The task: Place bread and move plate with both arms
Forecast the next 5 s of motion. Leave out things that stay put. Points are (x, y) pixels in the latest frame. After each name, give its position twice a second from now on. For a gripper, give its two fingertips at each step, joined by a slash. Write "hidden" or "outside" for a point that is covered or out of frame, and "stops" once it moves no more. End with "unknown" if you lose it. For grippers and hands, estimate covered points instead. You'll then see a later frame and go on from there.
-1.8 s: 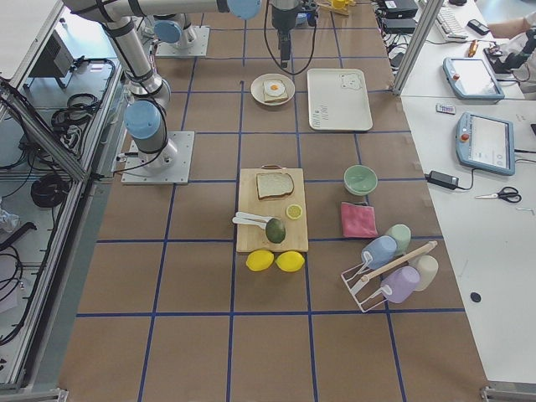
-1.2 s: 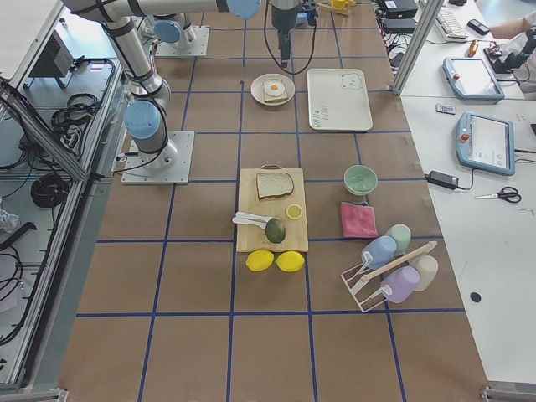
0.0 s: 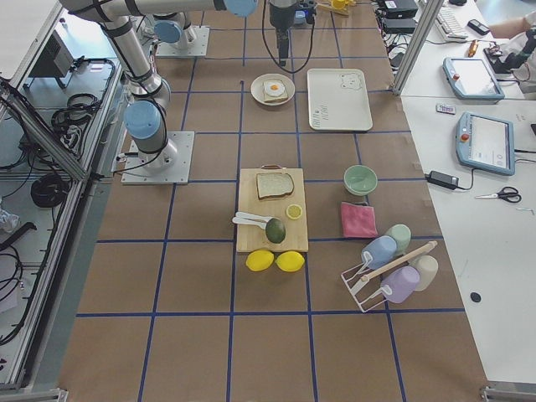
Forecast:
robot's left gripper: outside outside outside outside outside outside (275, 11)/(277, 22) (266, 43)/(269, 54) (265, 51)/(268, 63) (275, 39)/(277, 50) (279, 4)/(280, 15)
robot's right gripper: (280, 49)/(282, 66) (279, 50)/(281, 66) (279, 51)/(280, 67) (279, 51)/(281, 68) (281, 52)/(283, 69) (284, 61)/(285, 78) (287, 87)/(285, 105) (294, 133)/(291, 148) (290, 162)/(287, 172) (286, 171)/(282, 180) (284, 173)/(280, 182)

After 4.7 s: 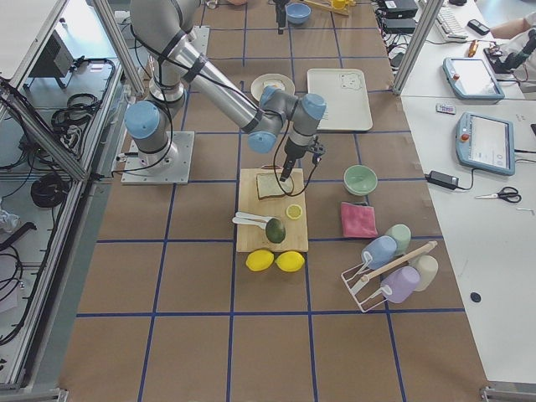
plain bread slice: (275, 185) (273, 185) (272, 184) (271, 175) (272, 135) (273, 95) (273, 85) stops
robot's left gripper: (278, 26)/(280, 37) outside/(279, 7) outside outside outside outside outside outside outside outside (274, 11)/(276, 21)
robot's right gripper: (285, 172)/(282, 181) (283, 173)/(280, 182) (281, 177)/(280, 178) (277, 166)/(276, 167) (285, 124)/(285, 125) (282, 78)/(282, 78) (279, 71)/(279, 72) (281, 75)/(280, 76) (281, 78)/(280, 78) (283, 72)/(279, 75) (297, 60)/(291, 73)

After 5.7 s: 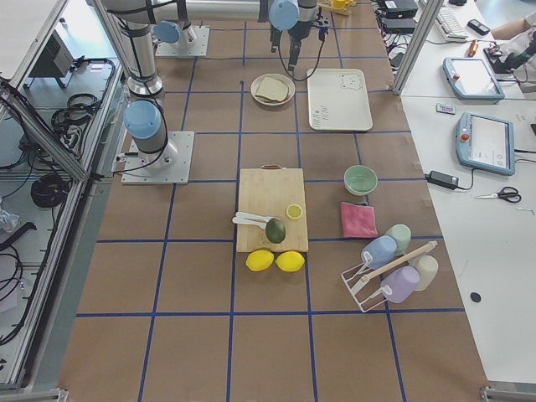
plain bread slice: (272, 89) (272, 89) (272, 89) (275, 88) (286, 84) (298, 80) (316, 81) (333, 83) (333, 86) (334, 89) (335, 91)
round cream plate with egg toast: (273, 90) (273, 90) (273, 90) (275, 88) (286, 83) (297, 78) (315, 80) (333, 82) (333, 86) (334, 89) (334, 92)
robot's left gripper: (271, 45)/(273, 55) (269, 60)/(271, 71) (269, 66)/(271, 76) (270, 73)/(270, 76) (276, 72)/(276, 73) (291, 63)/(291, 63) (313, 58)/(313, 58) (328, 70)/(328, 70) (328, 76)/(329, 76) (320, 59)/(323, 63) (292, 20)/(295, 28)

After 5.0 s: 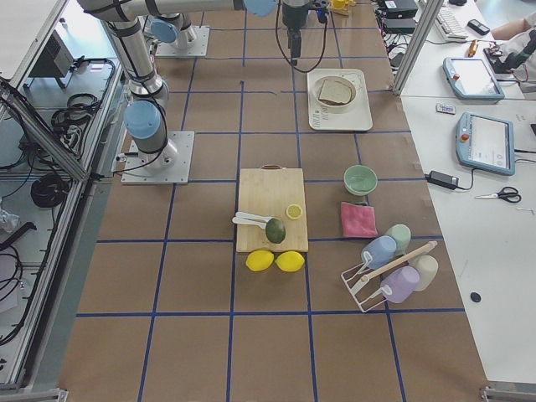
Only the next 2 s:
robot's left gripper: (293, 21)/(296, 29) outside/(276, 3) outside outside outside

